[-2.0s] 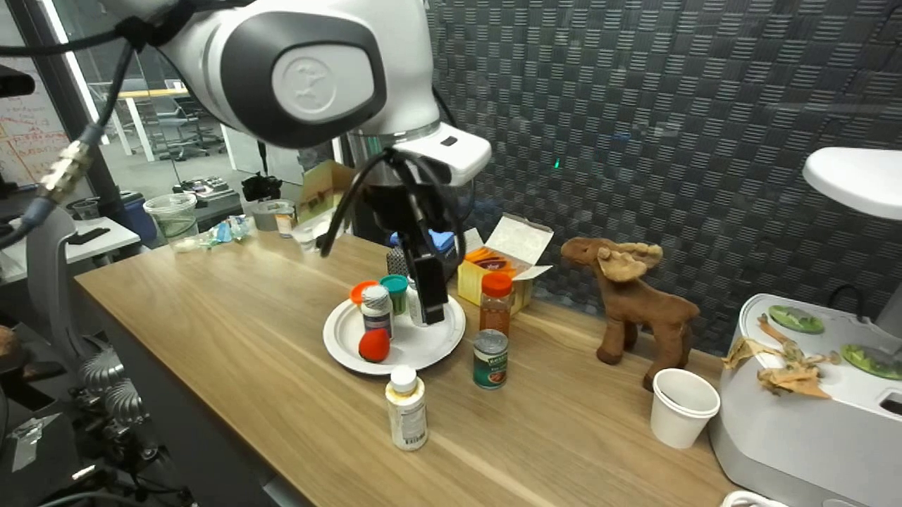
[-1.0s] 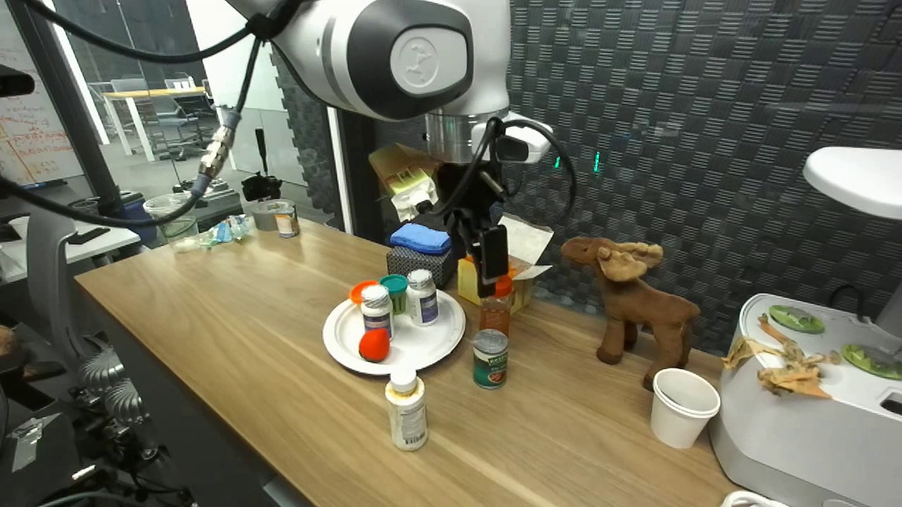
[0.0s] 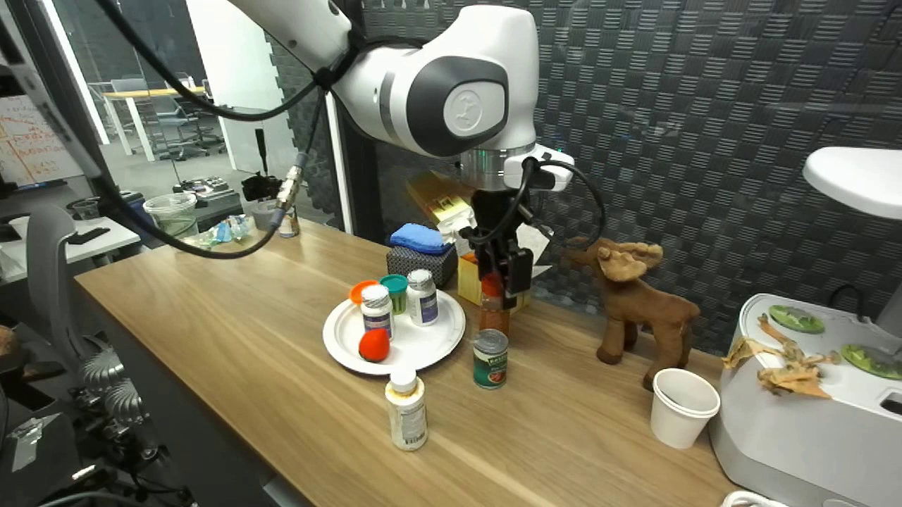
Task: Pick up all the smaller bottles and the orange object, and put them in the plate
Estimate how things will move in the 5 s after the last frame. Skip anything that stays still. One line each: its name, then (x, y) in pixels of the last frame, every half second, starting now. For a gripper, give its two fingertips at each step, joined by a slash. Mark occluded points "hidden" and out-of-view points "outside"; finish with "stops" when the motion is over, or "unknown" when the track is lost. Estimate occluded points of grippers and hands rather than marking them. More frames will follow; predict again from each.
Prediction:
spice bottle with orange lid: (495, 308) (474, 292) (451, 280) (417, 299) (399, 308) (387, 300) stops
white bottle with purple label: (376, 313) (376, 313) (376, 313) (376, 313) (368, 313) (355, 312) (355, 311) (355, 311) (355, 311) hidden hidden
gripper: (509, 308)/(486, 282) (498, 292)/(484, 276) (458, 266)/(448, 253) (419, 290)/(413, 276) (404, 294)/(397, 280) (389, 286)/(382, 271) (392, 294)/(384, 279) (396, 289)/(382, 264) (371, 312)/(370, 275) (346, 391)/(366, 331) (374, 415)/(391, 347)

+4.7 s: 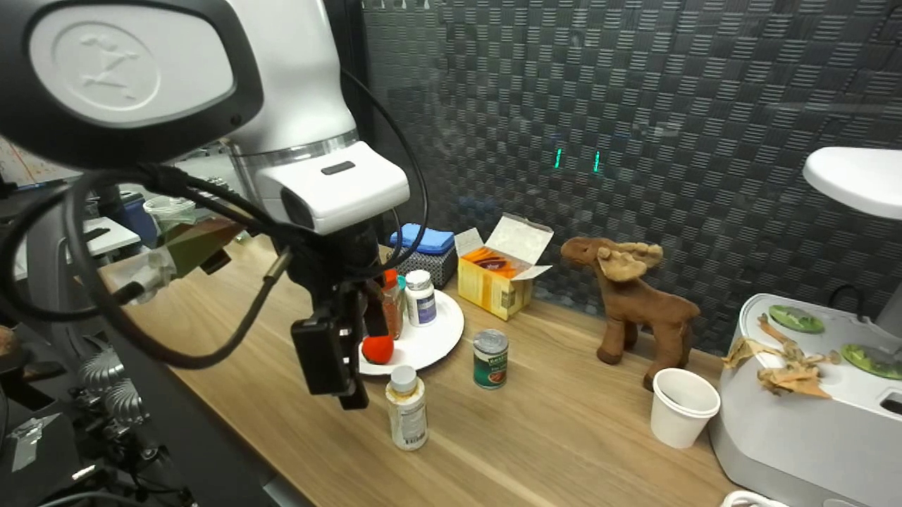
white bottle with yellowish label: (407, 410) (407, 410) (407, 410) (407, 409) (408, 391) (417, 344) (438, 311) (443, 311) (433, 310) (426, 311) (426, 313)
gripper: (358, 403)/(378, 338) (378, 419)/(395, 352) (402, 413)/(413, 351) (408, 397)/(412, 372) (411, 389)/(414, 368) (421, 324)/(421, 308) (444, 291)/(443, 278) (451, 292)/(449, 280) (441, 283)/(439, 273) (435, 296)/(433, 286) (442, 296)/(438, 272)

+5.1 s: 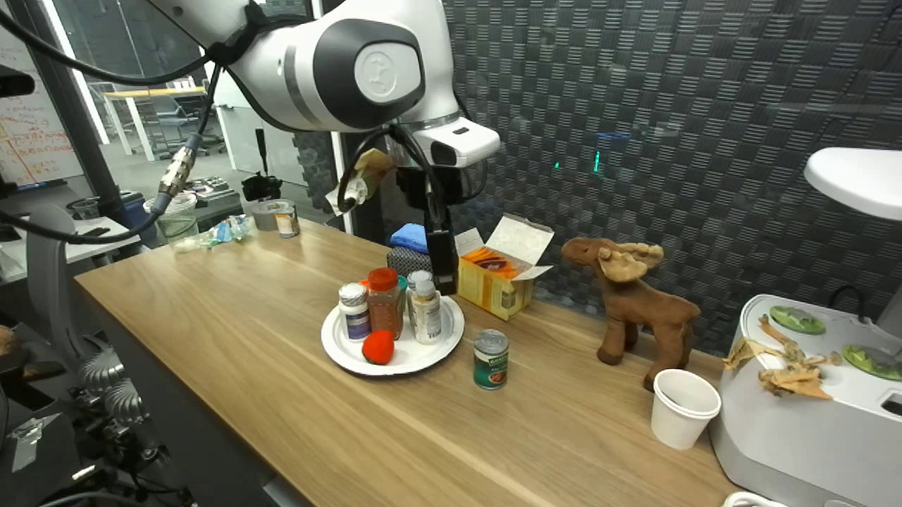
small green can: (490, 359) (490, 359) (490, 359) (490, 359) (490, 359) (490, 354) (464, 333) (430, 321) (404, 323) (406, 332) (403, 334)
gripper: (449, 294)/(445, 265) (478, 333)/(483, 294) (481, 370)/(490, 327) (481, 367)/(492, 325) (491, 366)/(500, 323) (491, 361)/(496, 338) (477, 333)/(481, 312) (416, 323)/(420, 303) (406, 321)/(411, 301) (400, 334)/(410, 295) (397, 337)/(409, 295)

